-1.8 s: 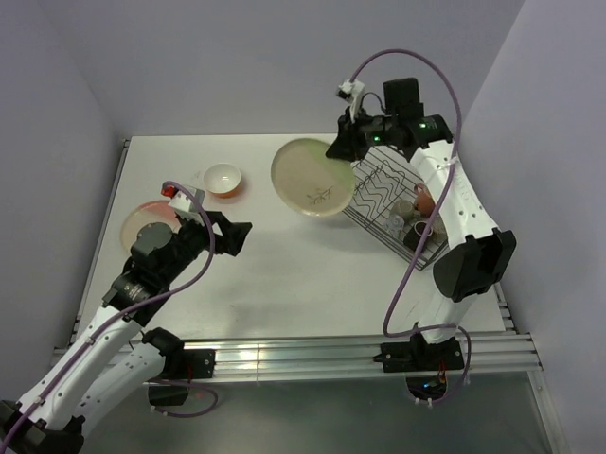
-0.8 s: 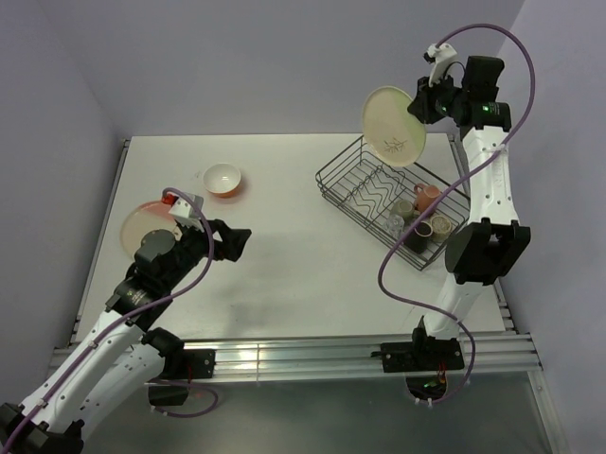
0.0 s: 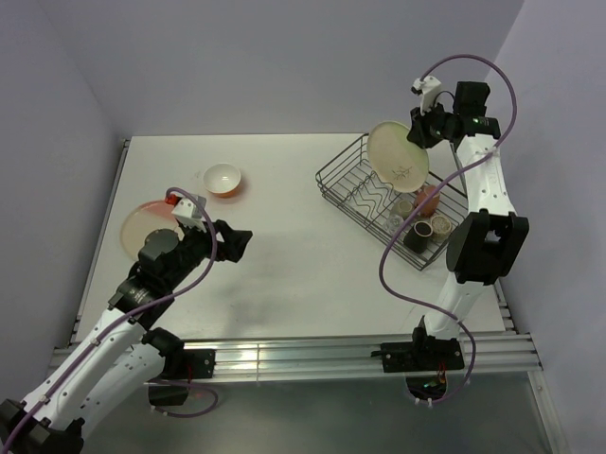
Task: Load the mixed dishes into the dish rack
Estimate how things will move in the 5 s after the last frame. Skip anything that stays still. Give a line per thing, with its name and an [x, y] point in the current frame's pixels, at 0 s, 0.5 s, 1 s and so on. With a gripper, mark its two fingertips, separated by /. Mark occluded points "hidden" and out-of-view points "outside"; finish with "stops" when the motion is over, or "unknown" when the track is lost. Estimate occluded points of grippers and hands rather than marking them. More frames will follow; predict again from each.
green and cream plate: [399, 157] [391, 168] stops
pink and cream plate: [155, 232] [155, 232] [155, 232] [155, 232] [155, 232] [155, 232] [155, 240] [174, 251] [191, 253] [195, 256] [195, 256]
robot's left gripper: [222, 223]/[250, 231] [224, 224]/[252, 231] [226, 223]/[254, 229] [231, 223]/[258, 224] [185, 236]/[205, 224] [180, 242]/[197, 236] [186, 230]/[187, 230] [206, 230]/[206, 230] [220, 225]/[220, 225] [225, 221]/[225, 221] [222, 245]/[237, 234]
robot's right gripper: [408, 137]/[412, 134] [400, 153]/[403, 150] [395, 154]/[402, 146] [392, 145]/[407, 132] [349, 158]/[360, 140] [304, 217]/[309, 204] [297, 226]/[302, 214] [281, 233]/[287, 224] [252, 240]/[266, 237] [231, 250]/[244, 252] [243, 245]/[256, 243]

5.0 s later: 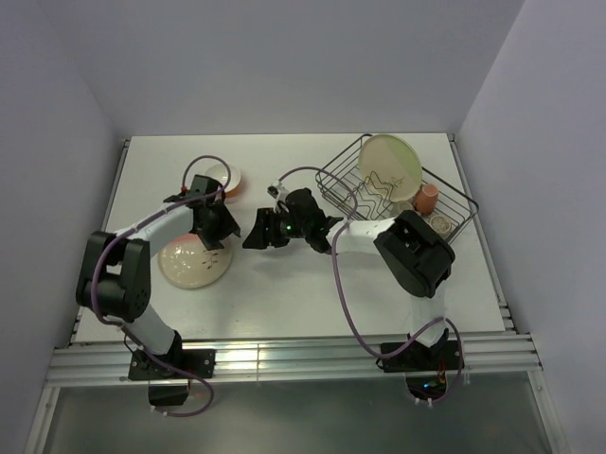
pink and cream plate: [195, 256] [196, 256] [195, 256] [197, 253] [201, 253] [201, 255] [205, 259] [215, 250] [271, 197] [331, 158] [380, 147]
robot's left gripper: [223, 246]/[239, 235] [221, 243]/[233, 238] [226, 239]/[226, 239] [230, 233]/[230, 233] [234, 233]/[234, 233] [233, 233]/[234, 233] [222, 231]/[237, 218] [189, 206]/[210, 189] [169, 211]/[191, 192] [176, 225]/[197, 206] [180, 230]/[201, 212]
robot's right gripper: [243, 245]/[256, 243] [246, 248]/[259, 245] [245, 250]/[258, 248] [238, 251]/[250, 254] [223, 250]/[233, 256] [221, 246]/[225, 249] [228, 254]/[230, 255] [232, 239]/[234, 240] [271, 178]/[273, 178] [356, 150]/[359, 151] [401, 139]/[404, 139]

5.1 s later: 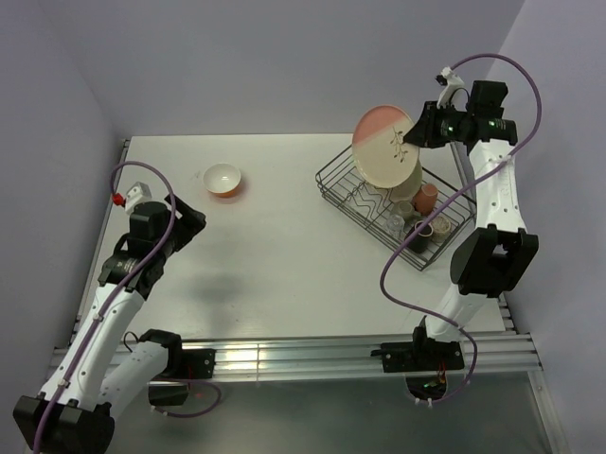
pink and cream plate: [385, 147] [389, 152] [392, 157] [394, 162] [386, 168] [381, 173] stops
robot's left gripper: [181, 232]/[202, 214] [182, 233]/[203, 216] [183, 235]/[203, 218] [184, 236]/[205, 219] [185, 237]/[206, 220] [187, 238]/[208, 220] [187, 239]/[208, 221] [188, 238]/[208, 220] [192, 219]/[201, 204] [199, 189]/[207, 175] [208, 191]/[210, 188]
robot's right gripper: [404, 138]/[408, 137] [413, 139]/[416, 138] [412, 142]/[416, 140] [405, 148]/[408, 146] [393, 157]/[395, 154] [388, 160]/[390, 158] [377, 168]/[396, 151] [381, 136]/[405, 116] [343, 187]/[355, 175] [337, 201]/[346, 190] [336, 200]/[345, 189]

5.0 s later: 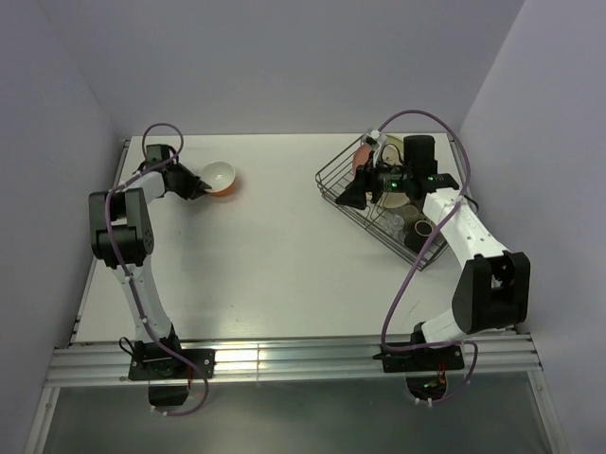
orange bowl with white inside: [218, 179] [242, 181] [266, 188] [278, 197] [279, 196] [278, 200] [278, 200] [291, 193] [311, 187] [338, 179] [363, 175]
robot's left gripper: [207, 192]/[210, 188] [226, 202]/[227, 201] [269, 207]/[270, 207] [276, 206]/[277, 205] [278, 206]/[278, 205] [277, 209]/[279, 204] [276, 212]/[280, 203] [265, 209]/[271, 200] [236, 197]/[244, 188] [233, 210]/[240, 201] [232, 210]/[240, 201]
robot's right gripper: [336, 200]/[346, 188] [324, 201]/[334, 192] [276, 195]/[298, 192] [272, 196]/[296, 197] [269, 197]/[288, 201] [271, 201]/[287, 204] [273, 201]/[289, 204] [283, 195]/[299, 198] [311, 186]/[327, 187] [333, 179]/[349, 183] [355, 177]/[373, 179]

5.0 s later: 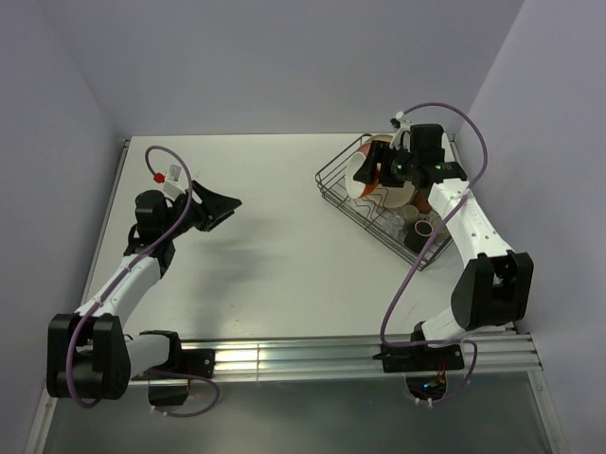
orange bowl with white inside: [363, 175] [373, 175] [380, 177] [377, 182] [373, 185] [374, 187] [371, 190] [367, 194] stops
robot's left gripper: [232, 210]/[240, 201] [231, 212]/[239, 203] [231, 215]/[239, 206] [231, 217]/[239, 208] [230, 219]/[238, 210] [230, 219]/[238, 209] [229, 218]/[237, 209] [227, 220]/[235, 210] [227, 221]/[235, 212] [224, 222]/[233, 214] [185, 208]/[209, 201]
robot's right gripper: [355, 177]/[373, 179] [365, 178]/[385, 173] [373, 181]/[392, 171] [370, 188]/[386, 173] [369, 191]/[383, 174] [373, 190]/[386, 172] [371, 196]/[383, 178] [366, 200]/[379, 181] [360, 208]/[379, 185] [350, 172]/[374, 150] [396, 151]/[432, 143]

